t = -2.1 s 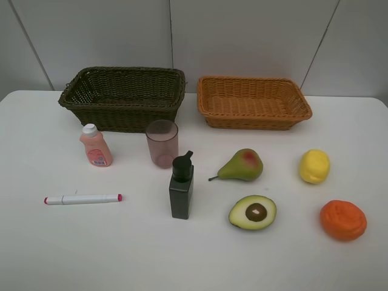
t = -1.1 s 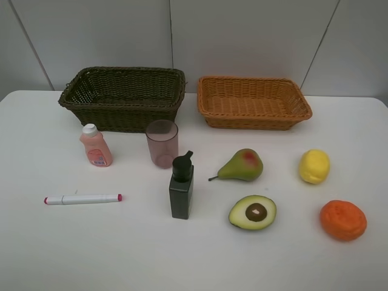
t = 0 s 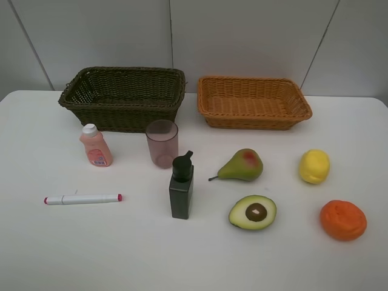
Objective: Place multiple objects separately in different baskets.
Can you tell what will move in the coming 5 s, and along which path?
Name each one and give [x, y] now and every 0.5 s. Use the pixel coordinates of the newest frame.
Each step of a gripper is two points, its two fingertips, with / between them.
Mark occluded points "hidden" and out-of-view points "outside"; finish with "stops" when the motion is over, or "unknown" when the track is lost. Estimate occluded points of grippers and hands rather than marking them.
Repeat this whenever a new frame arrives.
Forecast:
yellow lemon: [315, 166] [315, 166] [315, 166] [315, 166] [315, 166] [315, 166] [314, 167] [315, 165] [319, 161] [323, 154] [329, 136]
black robot gripper: outside [341, 136]/[379, 142] [306, 145]/[356, 151] [293, 158]/[339, 163] [290, 164]/[333, 170] [290, 168]/[329, 173] [294, 169]/[328, 172] [296, 168]/[329, 170] [299, 163]/[333, 166] [302, 156]/[339, 158] [307, 136]/[346, 139]

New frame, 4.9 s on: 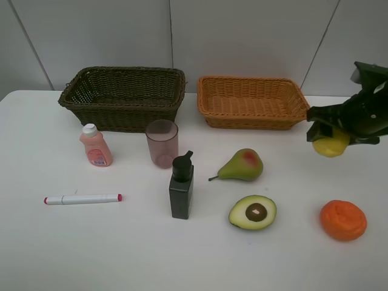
yellow lemon: [331, 140] [323, 107] [311, 83] [294, 78] [285, 88] [283, 91] [278, 92] [260, 94] [249, 96] stops
black robot gripper: [309, 140]/[348, 144] [300, 107]/[340, 109] [291, 83]/[327, 83] [278, 78]/[308, 78] [270, 88]/[297, 88] [267, 92]/[295, 91] [267, 91]/[295, 90] [263, 87]/[296, 87] [261, 85]/[296, 85] [264, 86]/[299, 88] [272, 78]/[310, 82]

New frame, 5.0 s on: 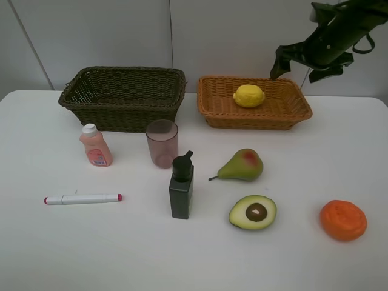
orange tangerine: [343, 220] [343, 220] [343, 220] [343, 220] [341, 220] [339, 220] [338, 220] [339, 221] [339, 221] [337, 215] [331, 184]
black robot gripper: [272, 78]/[310, 82] [293, 114]/[339, 125] [304, 152]/[355, 172] [313, 171]/[366, 200] [314, 186]/[366, 219] [312, 198]/[363, 234] [313, 206]/[360, 242] [315, 207]/[357, 239] [316, 207]/[356, 239] [314, 203]/[354, 233] [308, 174]/[349, 198]

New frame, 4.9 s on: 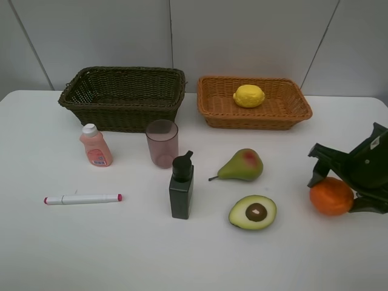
yellow lemon: [249, 96] [249, 96] [249, 96] [249, 96] [249, 96] [249, 96] [247, 95] [240, 93] stops
orange tangerine: [332, 196] [329, 146] [320, 93] [299, 74] [285, 80] [279, 87] [275, 93] [270, 101] stops
black robot gripper: [309, 186]/[349, 211] [306, 139]/[348, 158] [298, 88]/[338, 103] [280, 70]/[314, 82] [268, 76]/[299, 87] [263, 84]/[293, 94] [259, 88]/[289, 98] [256, 87]/[290, 99] [255, 80]/[290, 93] [254, 76]/[295, 85] [254, 111]/[298, 107]

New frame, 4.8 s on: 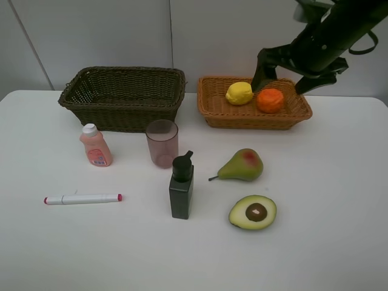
black robot gripper: [253, 91]/[298, 93] [257, 153]/[299, 136] [253, 204]/[284, 175] [267, 221]/[282, 190] [264, 226]/[276, 194] [261, 232]/[271, 197] [258, 237]/[267, 199] [255, 238]/[265, 199] [256, 238]/[265, 199] [259, 236]/[266, 199] [260, 235]/[266, 198]

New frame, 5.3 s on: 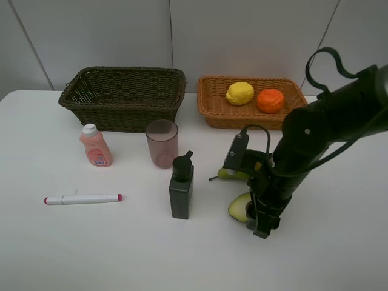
avocado half: [252, 207] [252, 207] [252, 196] [237, 144] [222, 93] [238, 71] [248, 73] [247, 84] [247, 85] [243, 92] [233, 105]
black robot gripper: [259, 235]/[266, 198] [259, 235]/[266, 198] [260, 224]/[266, 187] [241, 172]/[252, 139] [221, 120]/[239, 92] [231, 90]/[248, 72] [238, 86]/[256, 75] [235, 95]/[255, 86] [234, 95]/[257, 87] [232, 94]/[263, 89] [230, 93]/[267, 90]

